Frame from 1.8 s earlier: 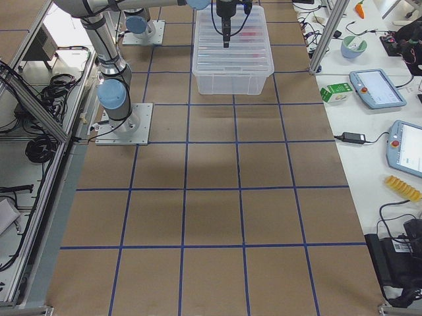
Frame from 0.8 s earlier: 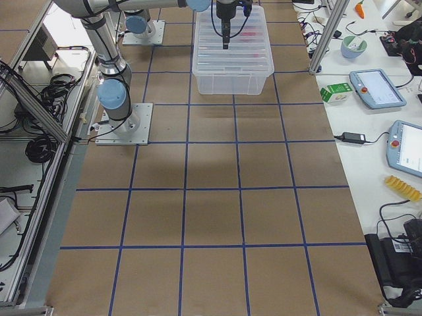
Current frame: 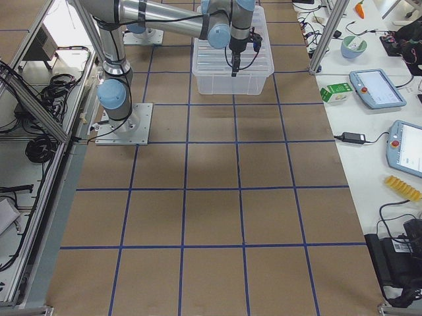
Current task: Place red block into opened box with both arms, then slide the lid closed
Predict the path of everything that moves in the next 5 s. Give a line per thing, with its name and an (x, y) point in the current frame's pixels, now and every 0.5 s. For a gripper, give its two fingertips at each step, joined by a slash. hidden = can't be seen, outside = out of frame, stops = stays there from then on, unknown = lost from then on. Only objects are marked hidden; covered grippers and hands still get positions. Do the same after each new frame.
clear plastic box lid: (232, 38) (232, 40) (233, 47) (233, 53) (233, 58) (233, 61) stops
robot's left gripper: outside outside outside outside (232, 4)/(234, 11) (230, 9)/(232, 15) (228, 11)/(231, 17) (229, 12)/(230, 15) outside/(234, 1) outside/(235, 0) (228, 15)/(229, 18)
robot's right gripper: (233, 64)/(233, 76) (234, 74)/(234, 85) (235, 84)/(236, 95) (236, 91)/(237, 103) (236, 98)/(236, 110) (237, 101)/(237, 114) (237, 101)/(237, 114) (240, 74)/(241, 88) (237, 39)/(239, 52) (223, 35)/(224, 47) (218, 35)/(220, 48)

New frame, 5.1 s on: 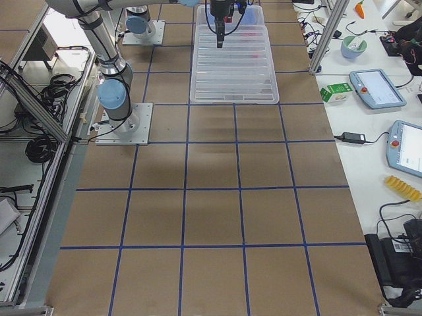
clear plastic box lid: (233, 63) (233, 63) (233, 63) (233, 63) (233, 63) (233, 63) (233, 63) (233, 63) (233, 63) (233, 57) (233, 48)
robot's left gripper: (227, 19)/(227, 22) (221, 30)/(221, 33) (219, 35)/(220, 38) (221, 33)/(223, 39) (227, 14)/(229, 21) outside outside stops
robot's right gripper: (219, 35)/(220, 48) (219, 36)/(220, 49) (218, 37)/(219, 49) (219, 36)/(220, 49) (223, 41)/(224, 54) (227, 64)/(228, 79) (227, 91)/(229, 106) (225, 104)/(226, 120) (224, 107)/(225, 123) (224, 102)/(225, 118) (225, 90)/(226, 105)

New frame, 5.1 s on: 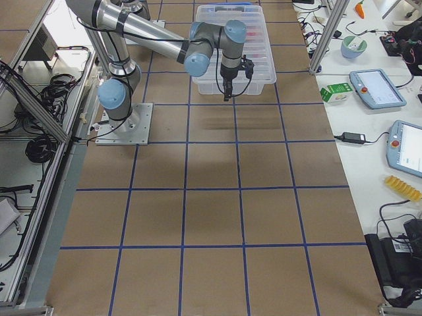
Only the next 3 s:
robot's right gripper: (225, 87)/(226, 101) (225, 78)/(226, 92) (226, 74)/(227, 88) (236, 52)/(237, 66) (235, 28)/(234, 41) stops

